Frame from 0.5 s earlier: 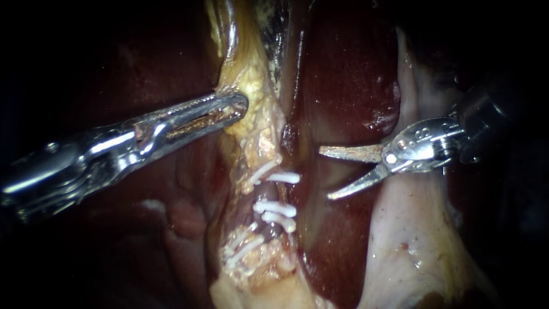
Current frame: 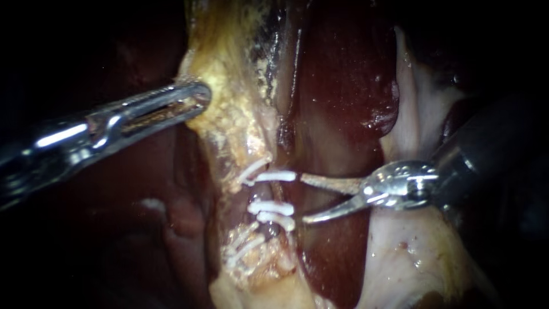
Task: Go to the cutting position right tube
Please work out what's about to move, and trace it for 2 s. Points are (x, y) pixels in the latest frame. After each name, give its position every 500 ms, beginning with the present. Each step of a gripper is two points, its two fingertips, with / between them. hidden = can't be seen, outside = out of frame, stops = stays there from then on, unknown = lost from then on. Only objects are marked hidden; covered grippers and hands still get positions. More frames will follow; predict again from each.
yellowish gallbladder with clipped tubes: (238, 107) (226, 105) stops
left gripper: (210, 92)/(207, 100) (186, 94)/(183, 101) stops
right gripper: (299, 177)/(303, 220) (278, 186)/(279, 222) (269, 188)/(262, 225) (253, 191)/(242, 216) (244, 193)/(230, 210)

